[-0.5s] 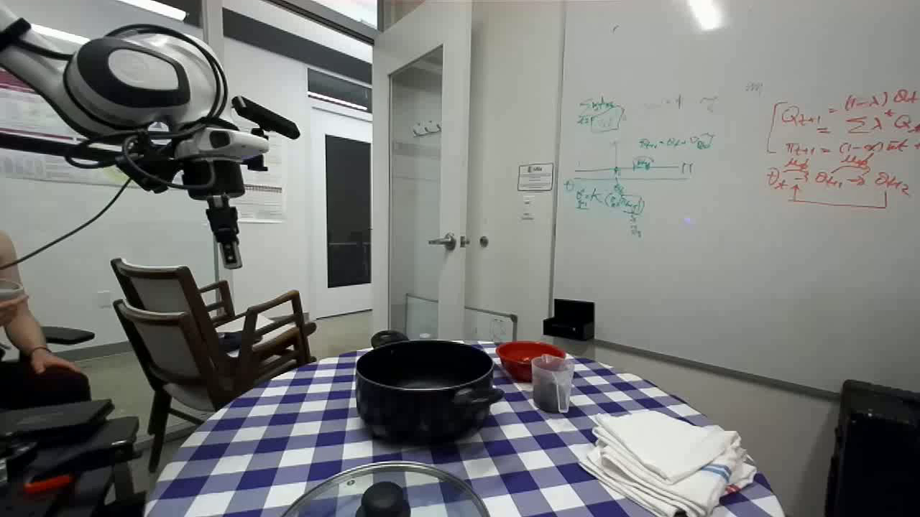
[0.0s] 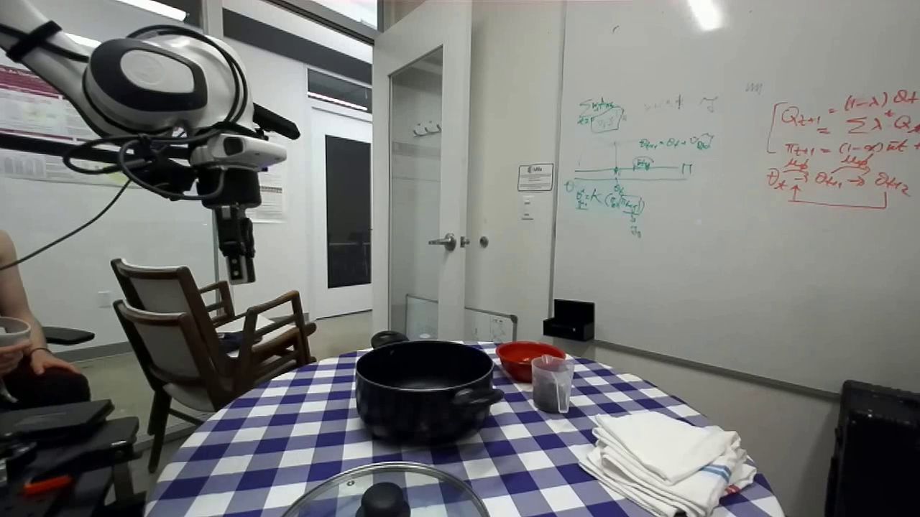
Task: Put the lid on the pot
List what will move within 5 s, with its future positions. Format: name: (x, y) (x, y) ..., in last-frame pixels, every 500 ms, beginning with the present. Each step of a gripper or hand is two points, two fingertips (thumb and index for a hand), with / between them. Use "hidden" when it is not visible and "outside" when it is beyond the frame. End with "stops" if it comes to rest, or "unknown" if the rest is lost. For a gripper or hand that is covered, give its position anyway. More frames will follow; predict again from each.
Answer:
glass pot lid with black knob: (384, 508) (384, 508) (384, 508) (384, 508) (384, 508) (384, 508) (385, 508) (381, 499) (372, 478) (363, 457) (374, 326)
human hand on the left: (14, 337)/(29, 345) (11, 361)/(24, 370) (7, 385)/(18, 395) (4, 404)/(14, 415) outside outside outside outside outside (43, 271)/(69, 273) (102, 295)/(126, 296)
gripper: (242, 283)/(251, 283) (243, 354)/(276, 338) (283, 417)/(326, 380) (329, 457)/(369, 414) (359, 500)/(402, 451) outside/(402, 473) outside/(394, 496) outside/(395, 499) outside/(387, 495) (351, 458)/(380, 436) (375, 290)/(387, 288)

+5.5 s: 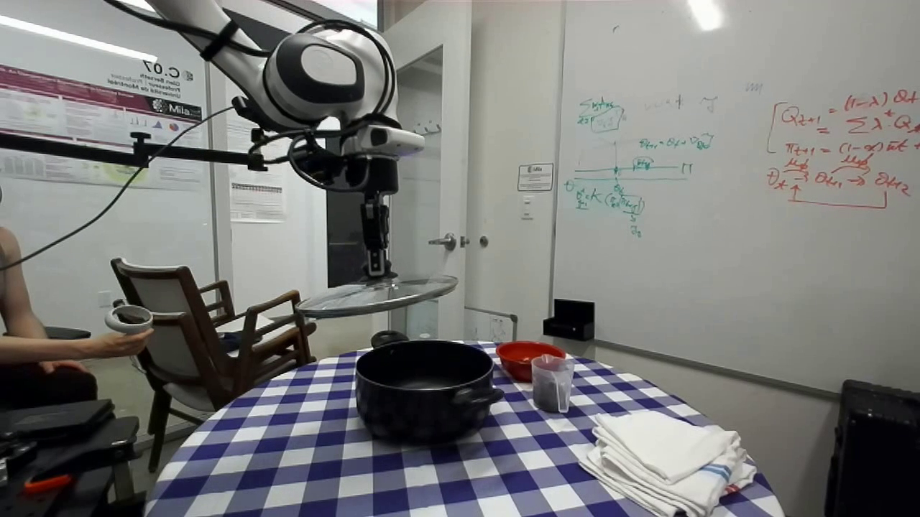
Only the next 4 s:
glass pot lid with black knob: (378, 296) (393, 316) (409, 322) (421, 335) (428, 352) (428, 355) stops
human hand on the left: (129, 329)/(152, 332) (142, 338)/(165, 340) (141, 346)/(164, 348) (139, 356)/(161, 357) (135, 366)/(157, 365) (127, 364)/(149, 364) (119, 362)/(142, 363) (114, 357)/(137, 359) (114, 357)/(137, 358)
gripper: (379, 275)/(382, 273) (394, 301)/(397, 296) (410, 307)/(412, 301) (423, 319)/(425, 312) (430, 338)/(433, 330) (429, 342)/(432, 334) stops

